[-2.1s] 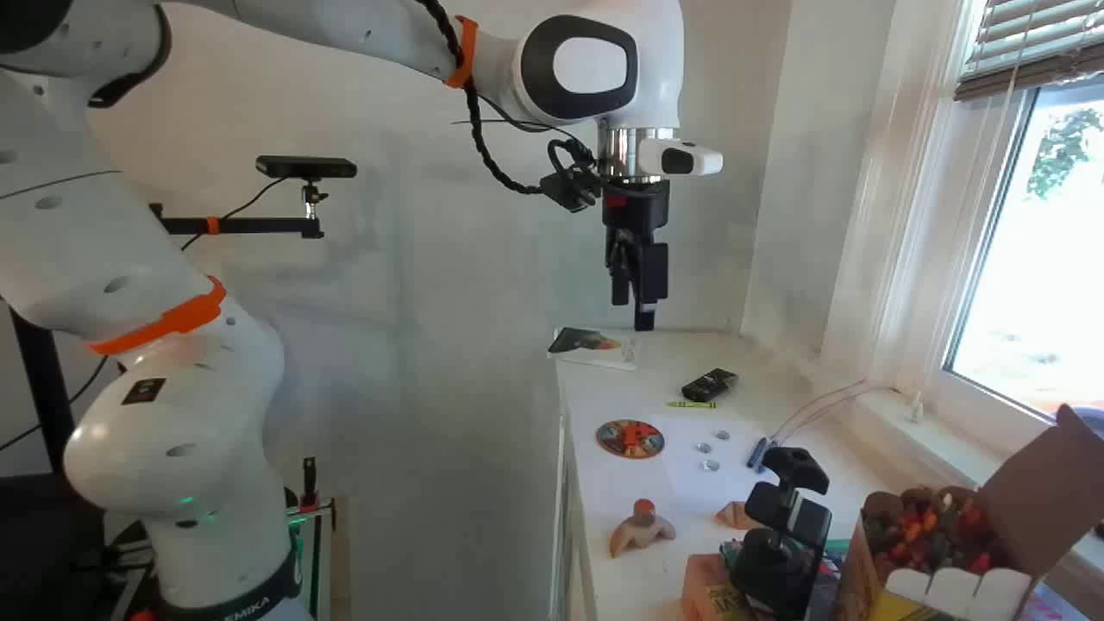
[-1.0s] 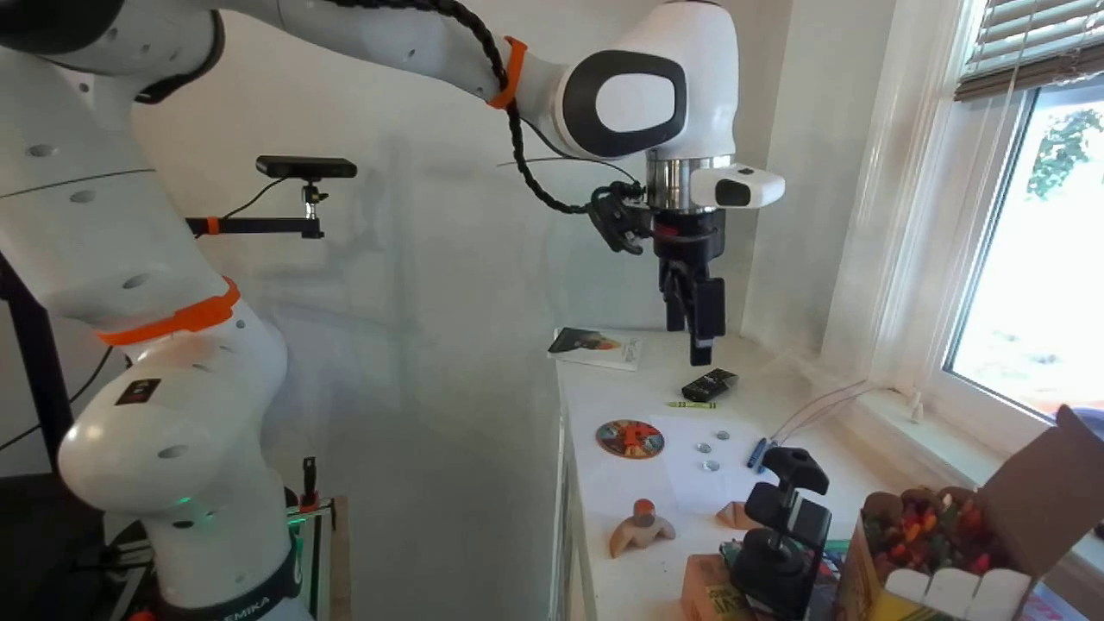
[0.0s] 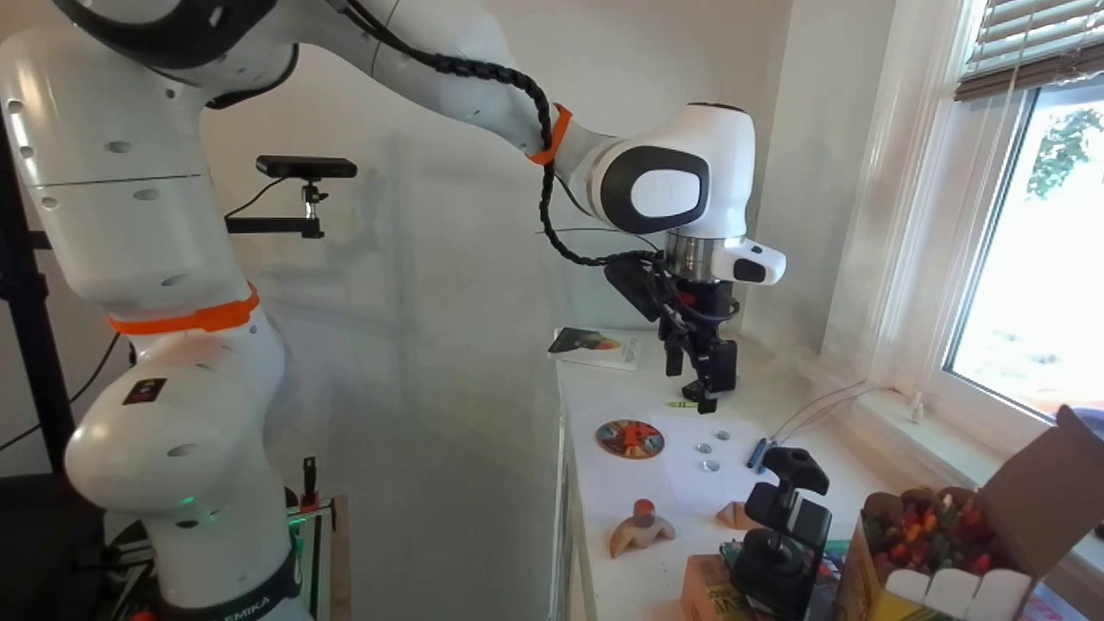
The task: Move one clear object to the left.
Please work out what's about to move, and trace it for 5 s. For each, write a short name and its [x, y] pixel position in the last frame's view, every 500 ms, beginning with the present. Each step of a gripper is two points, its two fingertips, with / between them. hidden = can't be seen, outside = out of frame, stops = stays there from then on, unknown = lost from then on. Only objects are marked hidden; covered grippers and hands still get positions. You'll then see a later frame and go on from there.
small clear glass pebble: [704, 447] [704, 447] [704, 447] [704, 447] [704, 447] [704, 447] [704, 447] [704, 447] [704, 448] [710, 435] [716, 423]
gripper: [706, 413]/[674, 379] [721, 425]/[690, 389] [732, 439]/[706, 411] [727, 430]/[708, 411] [716, 443]/[699, 425] [709, 449]/[699, 436] [711, 455]/[698, 441] [712, 454]/[702, 443] [711, 455]/[702, 445] [711, 453]/[704, 445] [724, 429]/[716, 422]

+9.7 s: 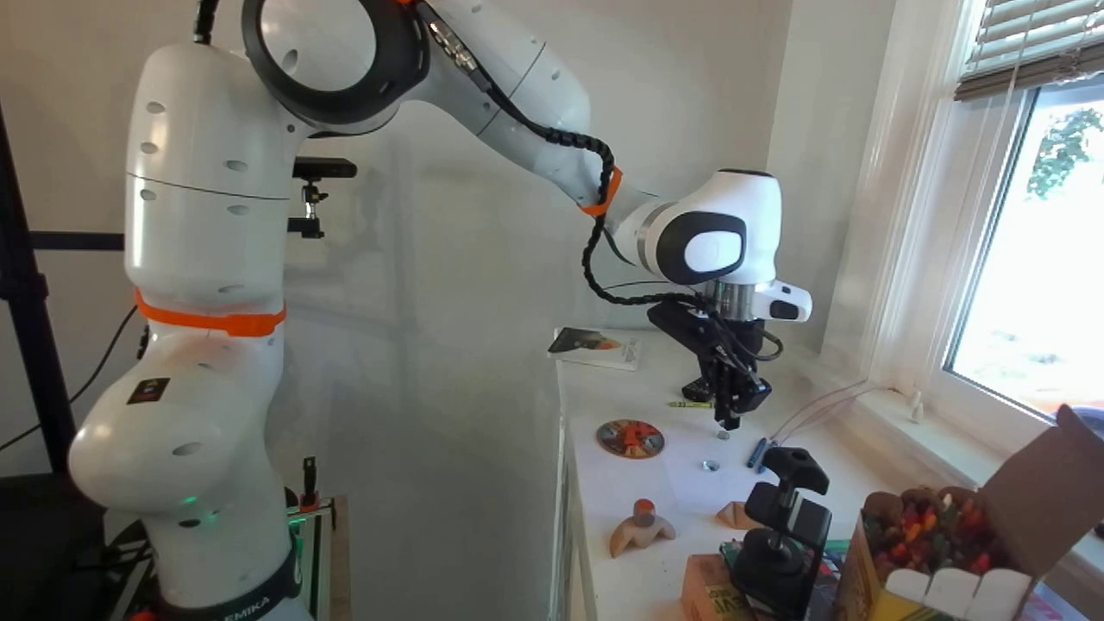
gripper: [731, 429]/[723, 423] [726, 432]/[718, 425] [726, 432]/[718, 425] [726, 433]/[718, 426] [727, 434]/[719, 427] [730, 431]/[722, 424] [729, 432]/[721, 425] [729, 434]/[721, 427] [728, 436]/[720, 429] [729, 437]/[718, 427] [741, 432]/[709, 405]

